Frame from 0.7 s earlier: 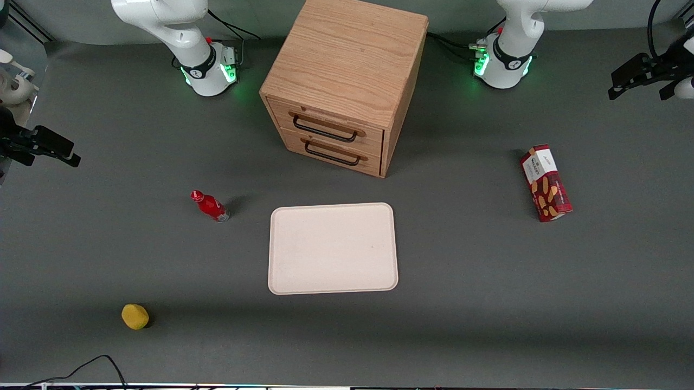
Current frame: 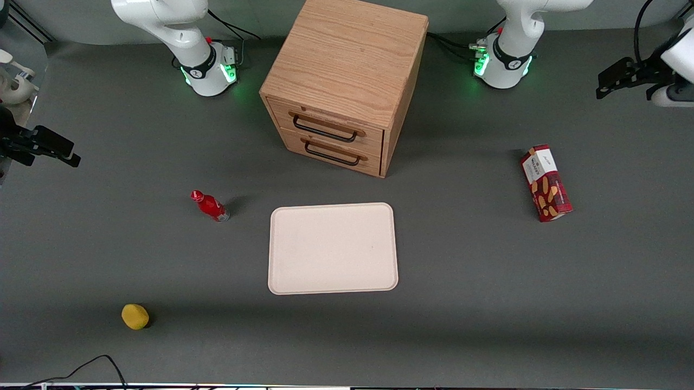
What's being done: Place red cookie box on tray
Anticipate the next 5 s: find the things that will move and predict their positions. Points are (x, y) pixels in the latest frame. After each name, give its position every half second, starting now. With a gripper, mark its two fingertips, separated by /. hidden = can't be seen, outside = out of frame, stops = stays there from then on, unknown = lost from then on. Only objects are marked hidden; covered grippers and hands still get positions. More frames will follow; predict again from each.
red cookie box: (547, 183) (547, 183) (547, 183) (547, 183) (547, 183) (550, 175) (554, 166) (524, 169) (457, 184) (390, 199) (365, 219)
gripper: (598, 95)/(645, 96) (566, 136)/(604, 136) (551, 166)/(584, 164) (543, 189)/(572, 186) (538, 189)/(564, 184) (545, 187)/(551, 187) (545, 182)/(551, 181) (557, 154)/(564, 153) (484, 159)/(490, 157) (393, 197)/(398, 194) (367, 227)/(370, 223)

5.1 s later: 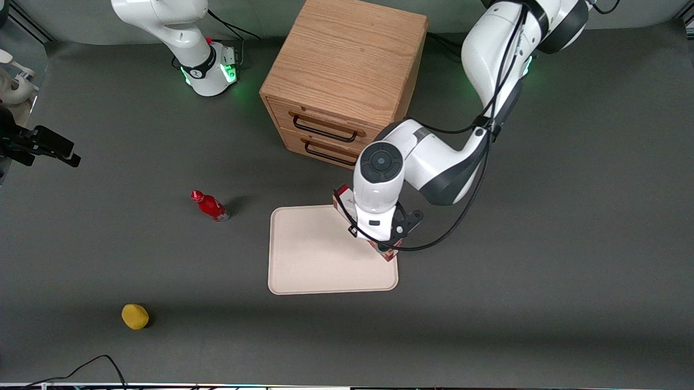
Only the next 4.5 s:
gripper: (368, 229)/(372, 225) (364, 231)/(368, 228) (366, 235)/(370, 234) (366, 240)/(370, 238) (363, 243)/(373, 238) (361, 247)/(389, 235) (378, 216)/(411, 204) (442, 169)/(483, 163) (512, 144)/(554, 142) (549, 127)/(591, 128)

